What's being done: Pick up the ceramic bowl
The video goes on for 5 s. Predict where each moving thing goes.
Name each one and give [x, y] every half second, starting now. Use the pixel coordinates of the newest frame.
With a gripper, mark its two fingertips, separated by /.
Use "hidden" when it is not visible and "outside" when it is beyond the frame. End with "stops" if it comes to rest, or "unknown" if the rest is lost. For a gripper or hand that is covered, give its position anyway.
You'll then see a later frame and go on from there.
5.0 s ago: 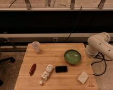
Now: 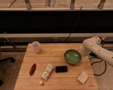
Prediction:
robot's right gripper: [82, 62]/[77, 51] [81, 62]/[76, 51] [81, 62]/[76, 52] [80, 62]/[75, 52] [80, 62]/[75, 52] [79, 62]/[74, 52] [79, 62]/[74, 52] [79, 62]/[74, 52] stops

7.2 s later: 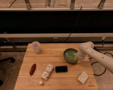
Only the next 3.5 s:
green ceramic bowl: [72, 56] [72, 55] [71, 54] [71, 53] [71, 53] [71, 52] [71, 51] [71, 51]
robot's right gripper: [76, 63]/[76, 62] [76, 61]/[76, 61] [76, 60]/[76, 59] [77, 59]/[76, 58] [77, 58]/[76, 57] [77, 57]/[76, 56] [77, 56]/[76, 55] [77, 55]/[76, 55]

